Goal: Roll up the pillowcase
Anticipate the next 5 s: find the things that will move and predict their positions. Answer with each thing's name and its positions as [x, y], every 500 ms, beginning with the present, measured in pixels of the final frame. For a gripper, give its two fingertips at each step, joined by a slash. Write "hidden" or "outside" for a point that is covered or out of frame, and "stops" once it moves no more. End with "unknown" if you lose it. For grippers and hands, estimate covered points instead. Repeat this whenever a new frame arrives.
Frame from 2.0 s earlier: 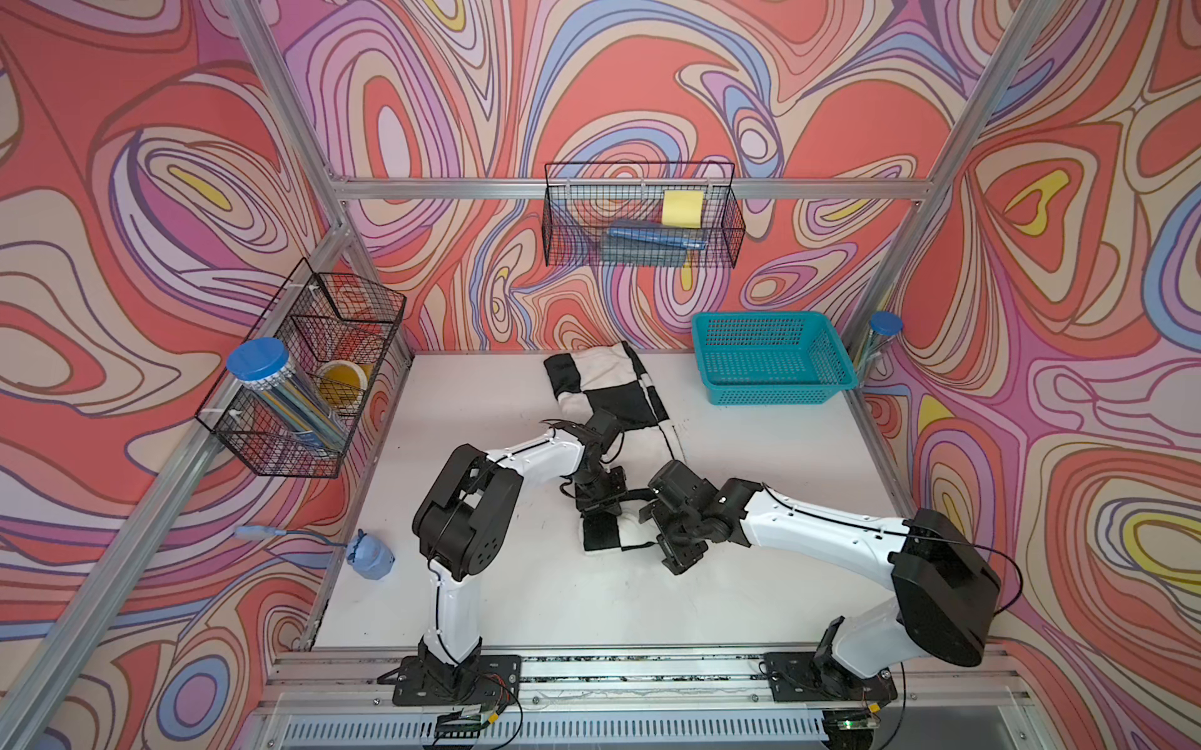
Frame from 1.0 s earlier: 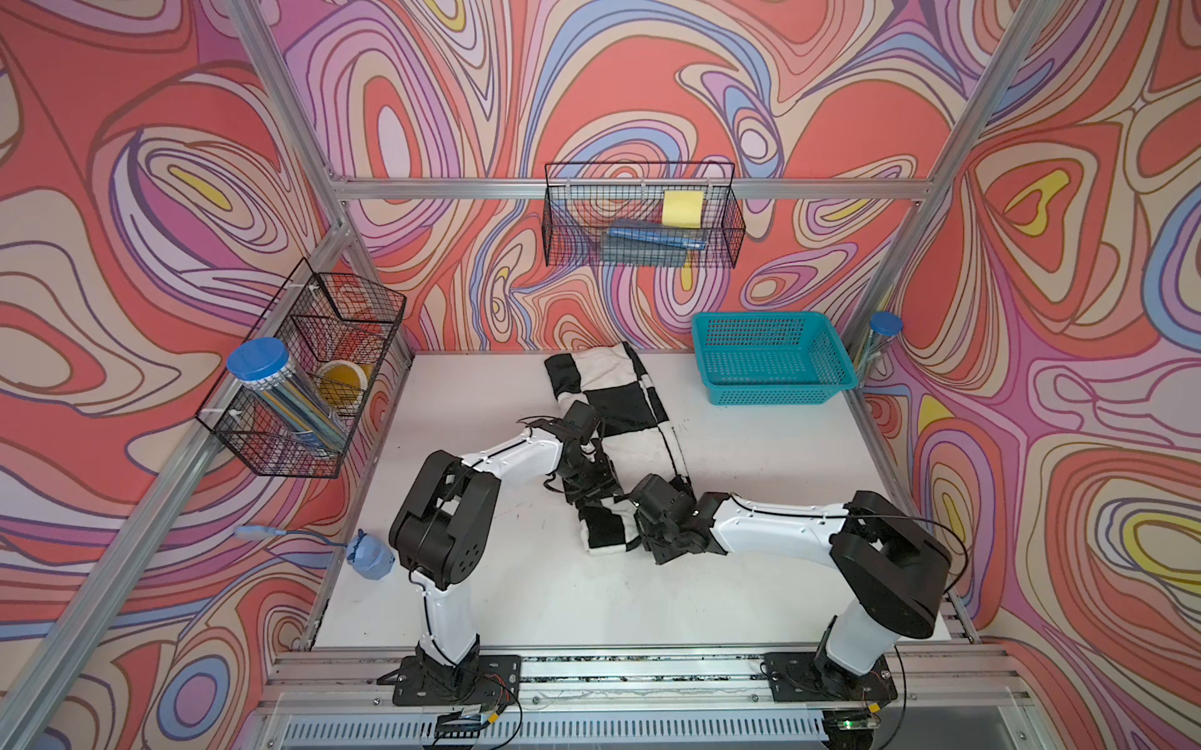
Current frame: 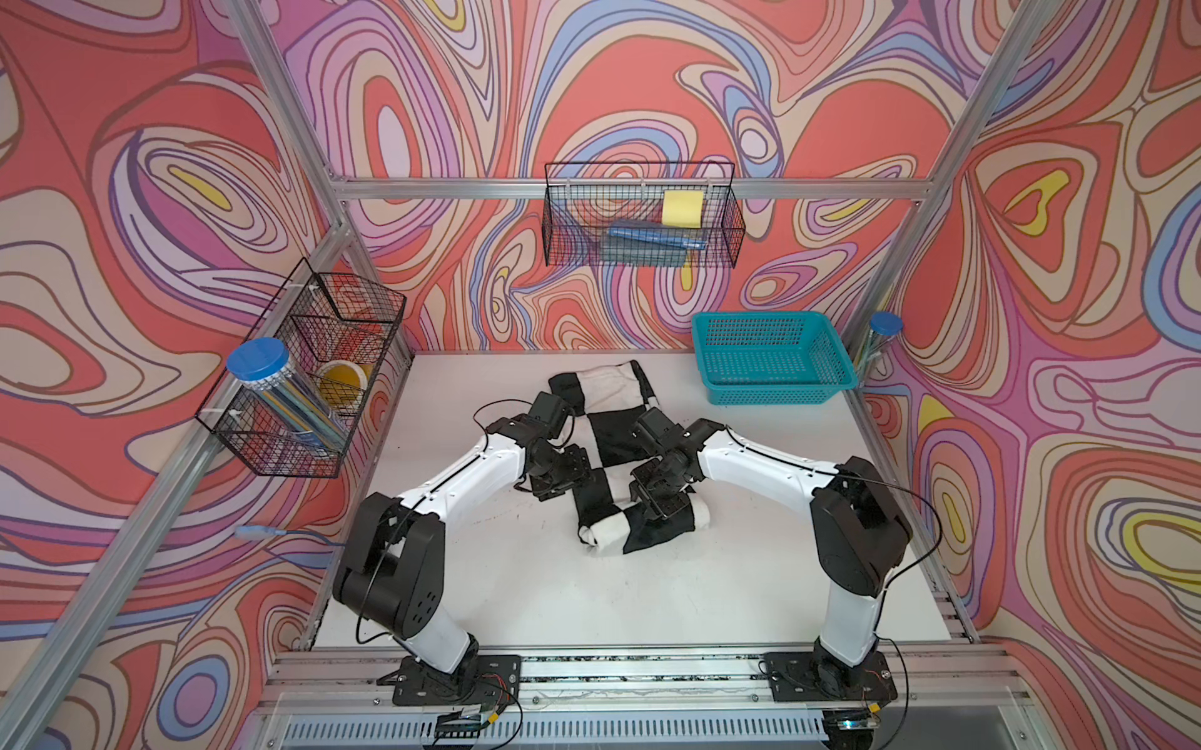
black and white checkered pillowcase: [627, 457] [627, 452] [627, 446] [627, 444] [627, 445] [627, 446] [627, 446] [629, 454] [651, 479] [662, 486] [658, 475]
robot's left gripper: [565, 491]/[593, 479] [590, 478]/[590, 478] [606, 494]/[606, 494] [600, 485]/[600, 485] [605, 499]/[605, 499] [609, 501]/[609, 501] [613, 504]/[613, 504] [617, 503]/[618, 503] [630, 495]/[644, 487] [628, 510]/[637, 506] [609, 512]/[618, 507]
robot's right gripper: [636, 501]/[646, 515] [628, 475]/[642, 493] [629, 465]/[640, 480] [630, 443]/[644, 464] [653, 456]/[672, 484] [640, 503]/[659, 532] [639, 489]/[654, 519] [645, 495]/[652, 508] [691, 544]/[703, 559] [678, 503]/[692, 518] [656, 477]/[673, 495]

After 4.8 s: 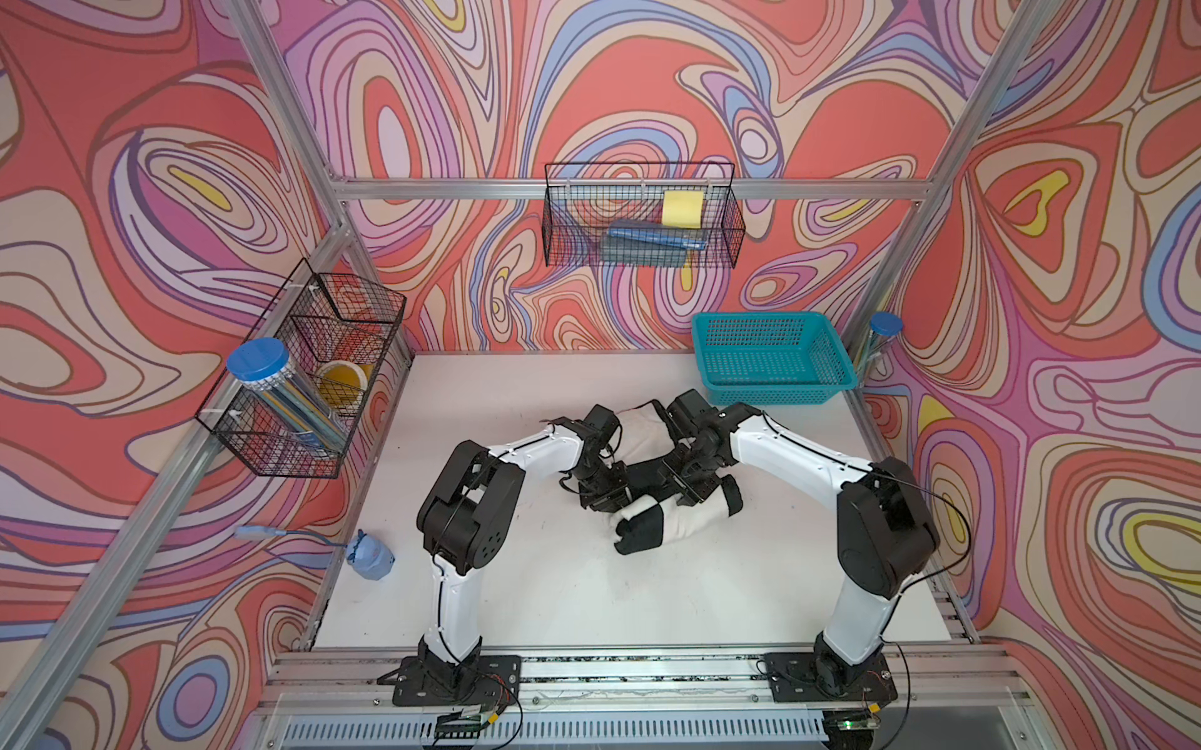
black and white checkered pillowcase: [661, 478] [653, 471] [651, 469] [650, 468] [649, 467] [649, 467] [653, 476] [662, 492] [660, 493] [646, 489] [632, 487]
robot's left gripper: [623, 511]/[630, 507] [589, 497]/[600, 489] [637, 474]/[637, 474] [620, 484]/[620, 484] [621, 485]/[621, 485] [622, 485]/[622, 485] [622, 486]/[623, 485] [618, 482]/[628, 474] [632, 501]/[634, 500] [642, 506]/[642, 506] [622, 506]/[633, 498]
robot's right gripper: [662, 485]/[679, 501] [648, 472]/[665, 489] [640, 463]/[655, 481] [638, 447]/[656, 469] [672, 449]/[694, 484] [652, 485]/[676, 519] [650, 488]/[662, 504] [688, 523]/[705, 539] [669, 506]/[689, 520] [647, 467]/[672, 483] [626, 471]/[650, 486]

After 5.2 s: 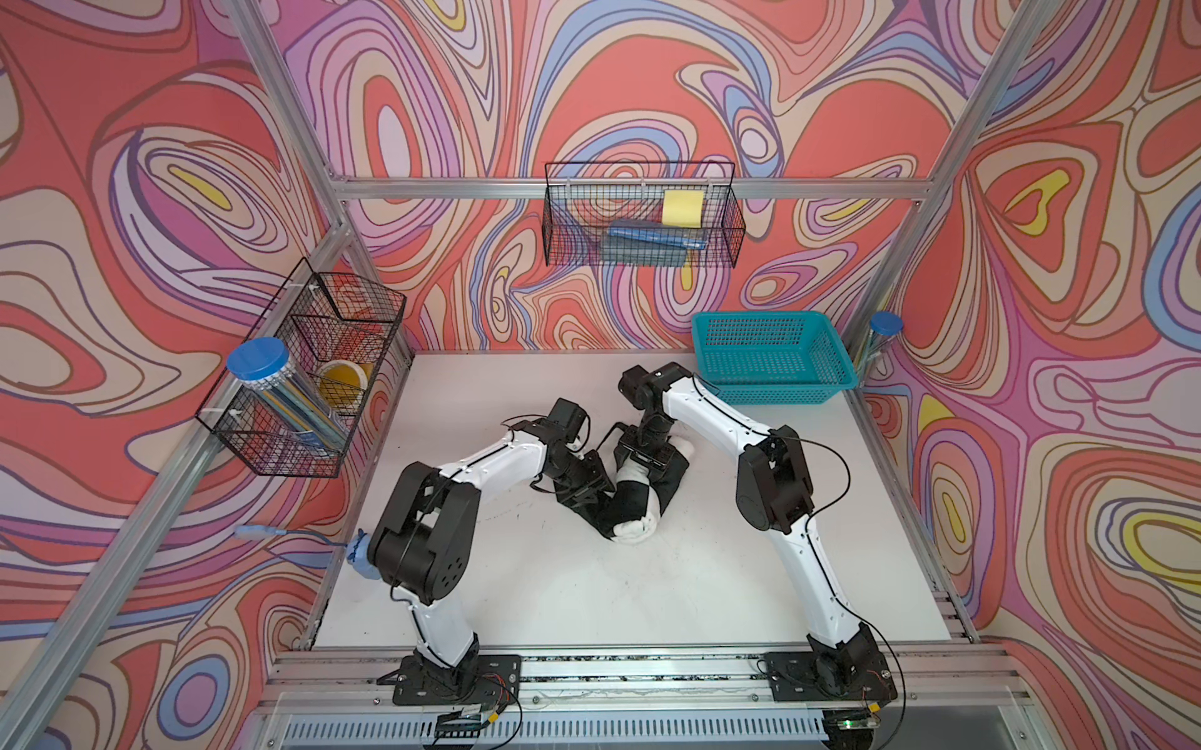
black and white checkered pillowcase: [632, 487] [631, 487] [629, 487] [626, 486] [622, 484] [620, 482] [619, 482] [618, 480] [612, 478] [613, 466] [616, 456]
robot's left gripper: [598, 501]/[614, 491] [650, 491]/[660, 489] [658, 494]/[658, 494] [609, 495]/[632, 501] [597, 493]/[621, 504] [570, 475]/[592, 479] [562, 474]/[587, 477] [604, 479]/[632, 488] [568, 478]/[586, 479] [569, 471]/[579, 470] [586, 468]/[593, 467]
robot's right gripper: [620, 472]/[645, 486] [619, 472]/[643, 487] [619, 473]/[643, 488] [607, 467]/[630, 484] [606, 466]/[629, 484] [602, 463]/[625, 482] [598, 462]/[621, 481] [598, 461]/[620, 481] [592, 460]/[615, 480] [591, 435]/[618, 461] [626, 437]/[658, 464]

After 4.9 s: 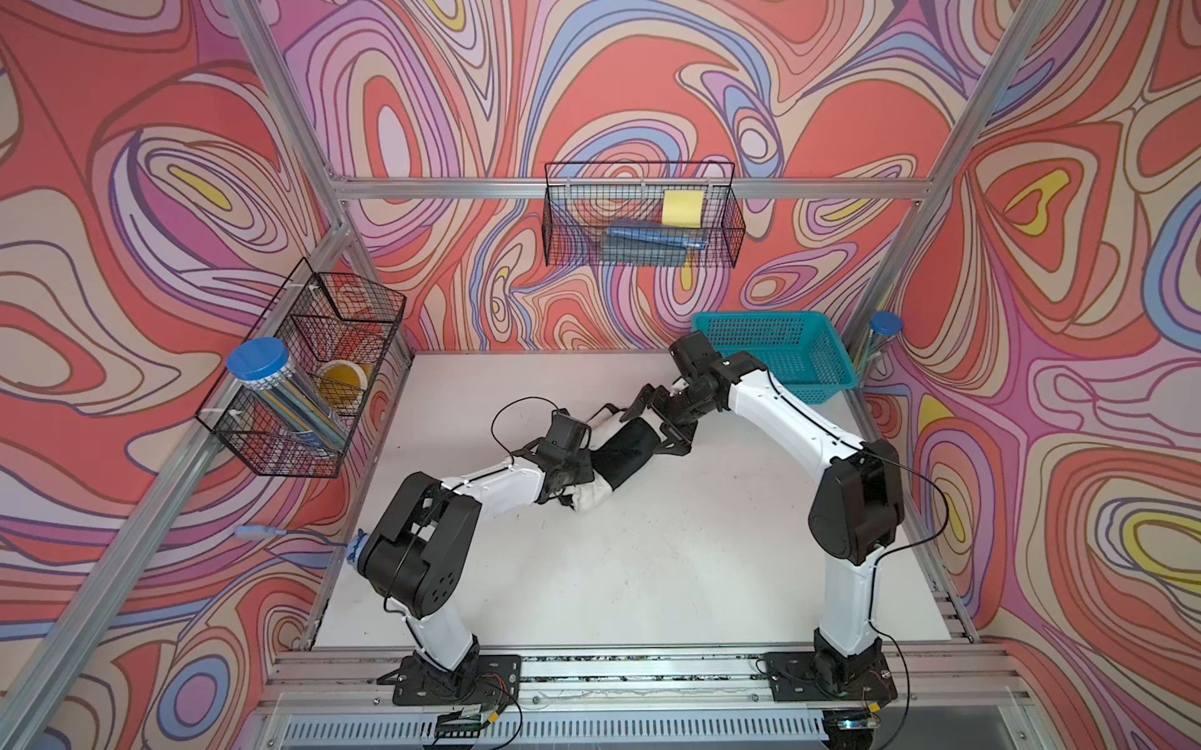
black and white checkered pillowcase: [614, 456] [622, 460] [632, 474] stops
robot's left gripper: [578, 469]/[585, 468] [601, 473]/[607, 472] [618, 491]/[625, 488] [613, 500]/[630, 493] [608, 511]/[624, 504] [603, 488]/[622, 483] [612, 497]/[628, 492] stops
robot's right gripper: [623, 421]/[654, 451] [623, 445]/[652, 469] [632, 458]/[649, 468] [657, 457]/[678, 460] [634, 464]/[658, 461] [633, 471]/[661, 468] [627, 473]/[657, 473] [634, 431]/[669, 445] [729, 387]/[759, 416] [755, 373]/[771, 399] [779, 394]/[780, 398]

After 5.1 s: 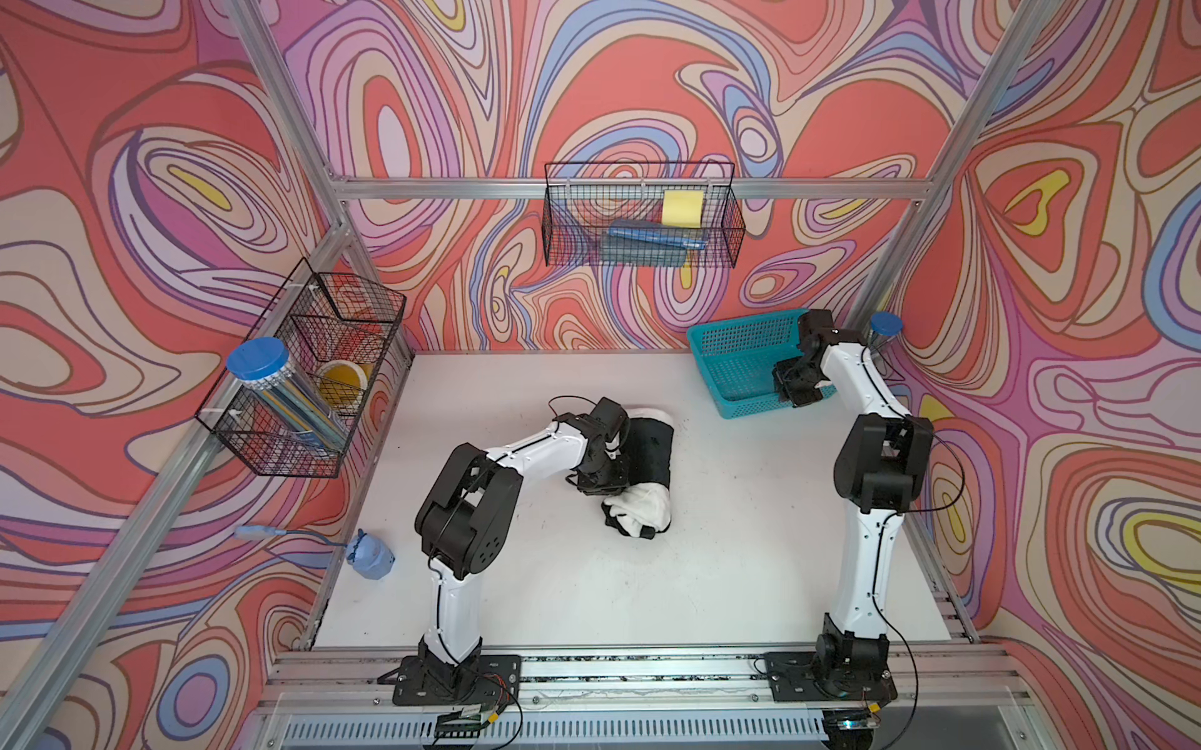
black and white checkered pillowcase: [640, 474] [640, 474] [640, 474] [640, 474] [640, 474] [632, 476] [623, 478] [612, 474] [608, 472] [648, 447] [706, 425]
teal plastic basket: [768, 362] [773, 407] [782, 438] [784, 459] stops
robot's left gripper: [617, 493]/[620, 493] [617, 494]/[620, 494] [617, 494]/[620, 494] [617, 494]/[620, 494] [616, 494]/[619, 494] [607, 496]/[610, 496] [601, 499]/[604, 498] [597, 501]/[599, 500] [598, 497]/[601, 496] [620, 480]/[624, 478] [701, 449]/[705, 449]
robot's right gripper: [778, 396]/[780, 400] [786, 445]/[790, 450] [827, 489]/[836, 497] [809, 508]/[823, 524] [776, 460]/[804, 488] [656, 465]/[690, 484] [623, 480]/[657, 495] [602, 479]/[626, 491] [598, 476]/[612, 484] [617, 457]/[630, 465] [699, 429]/[713, 438]

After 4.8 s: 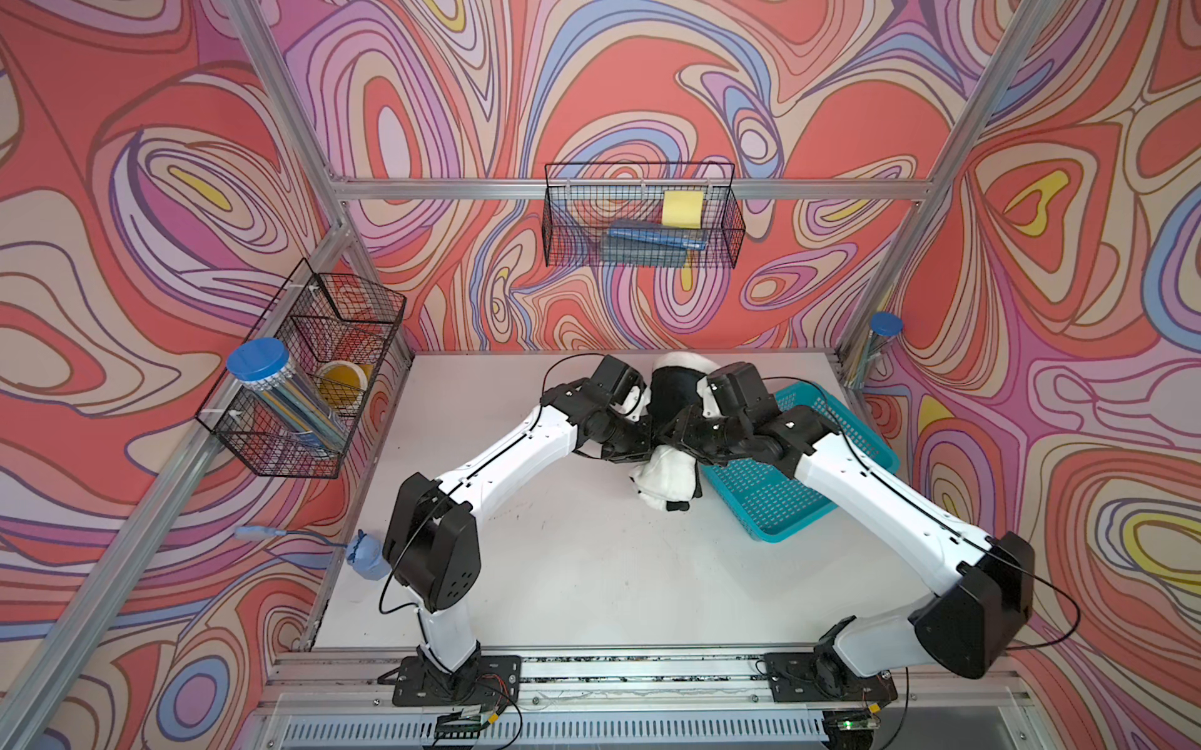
black and white checkered pillowcase: [672, 431] [743, 416] [761, 421] [771, 431] [774, 451] stops
robot's left gripper: [661, 456]/[664, 455] [721, 439]/[725, 439] [711, 448]/[716, 447] [709, 451]/[722, 450] [700, 458]/[713, 458] [695, 458]/[710, 458] [673, 464]/[694, 464] [588, 401]/[637, 411] [467, 448]/[513, 448] [451, 436]/[496, 431] [457, 465]/[500, 461]
robot's right gripper: [657, 435]/[671, 444] [726, 415]/[739, 426] [736, 429]/[746, 441] [763, 417]/[772, 431] [760, 447]/[769, 463] [755, 452]/[774, 476] [781, 443]/[810, 480] [828, 364]/[875, 399] [775, 418]/[820, 428] [765, 431]/[807, 436] [764, 427]/[806, 432]

